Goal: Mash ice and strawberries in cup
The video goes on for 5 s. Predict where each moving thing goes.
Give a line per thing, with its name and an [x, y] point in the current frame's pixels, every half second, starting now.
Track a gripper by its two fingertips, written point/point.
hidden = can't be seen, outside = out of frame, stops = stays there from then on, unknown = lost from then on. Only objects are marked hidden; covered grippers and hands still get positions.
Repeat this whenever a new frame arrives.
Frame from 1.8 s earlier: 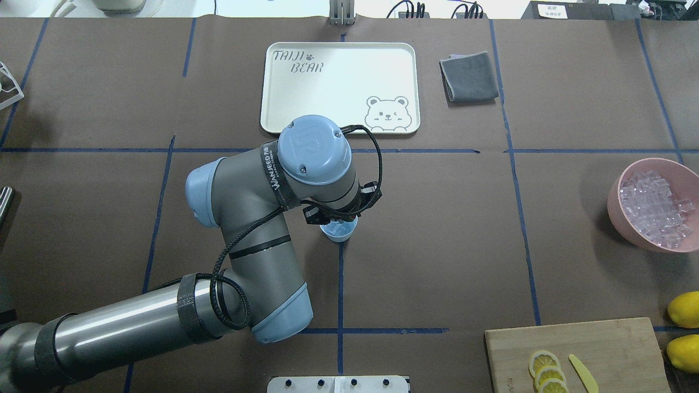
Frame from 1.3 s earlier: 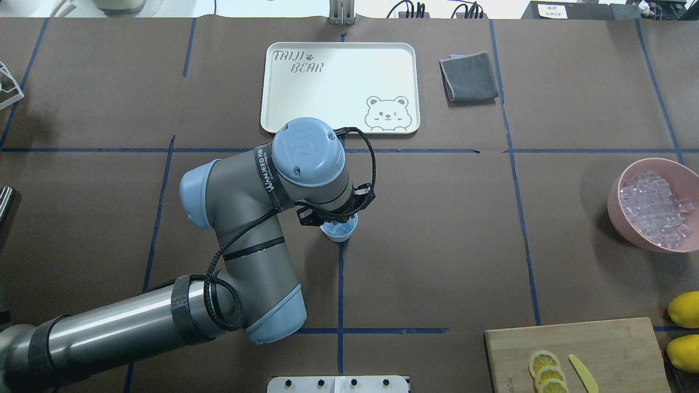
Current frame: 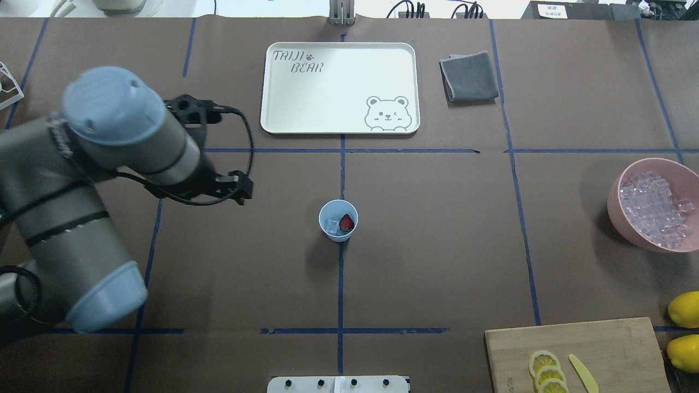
robot's left gripper: [173, 193]/[222, 195] [5, 136]/[49, 148] outside outside outside outside/[10, 196] outside/[24, 207] outside/[26, 211] [2, 207]/[23, 211] [14, 201]/[26, 204] [28, 184]/[39, 187]

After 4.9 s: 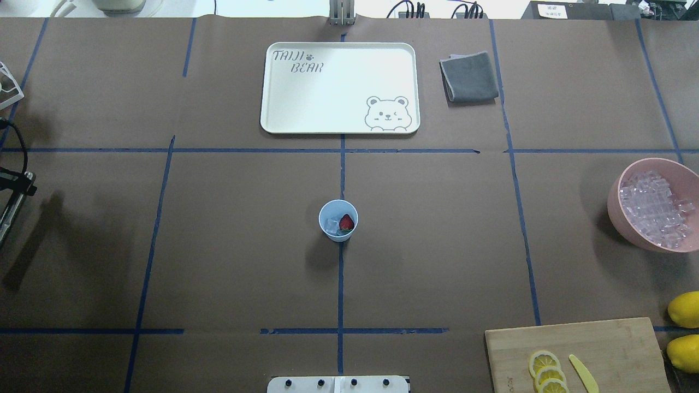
steel muddler with black tip: [9, 216] [50, 175] [103, 133] [181, 119] [236, 125] [311, 156] [333, 175] [337, 185] [338, 195] stops
robot's left gripper: [24, 189]/[35, 192] [62, 147]/[72, 152] [123, 96]/[132, 102] [197, 79]/[205, 87] [249, 91]/[253, 103] [321, 127]/[327, 142] [338, 148]/[344, 163] [338, 155]/[344, 169] [340, 169]/[346, 183] [340, 178]/[346, 191] [339, 181]/[345, 195]

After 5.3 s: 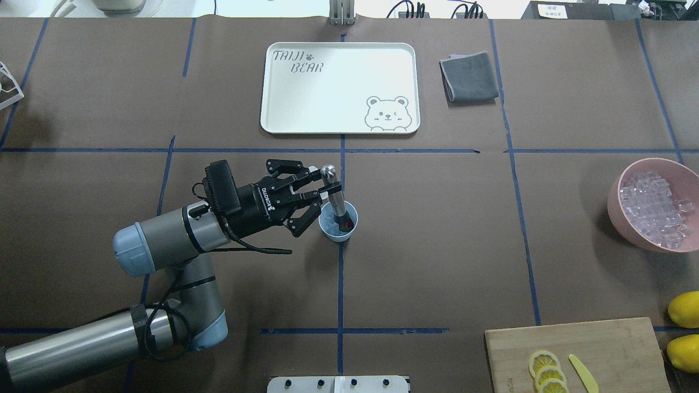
steel muddler with black tip: [337, 199] [333, 183] [329, 168] [310, 155] [273, 144] [195, 135] [91, 145] hidden hidden hidden hidden
robot's left gripper: [336, 170]/[342, 184] [335, 149]/[342, 163] [348, 132]/[358, 147] [327, 126]/[338, 140] [291, 109]/[303, 121] [215, 97]/[229, 106] [99, 101]/[113, 107] [18, 130]/[33, 135] outside/[1, 169] outside outside/[1, 185]

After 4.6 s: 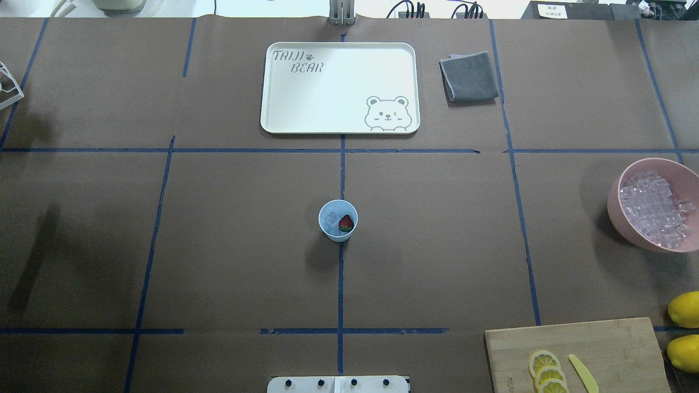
robot's left gripper: outside outside/[1, 186] outside/[10, 192] outside/[19, 192] outside/[27, 191] outside outside outside outside outside outside

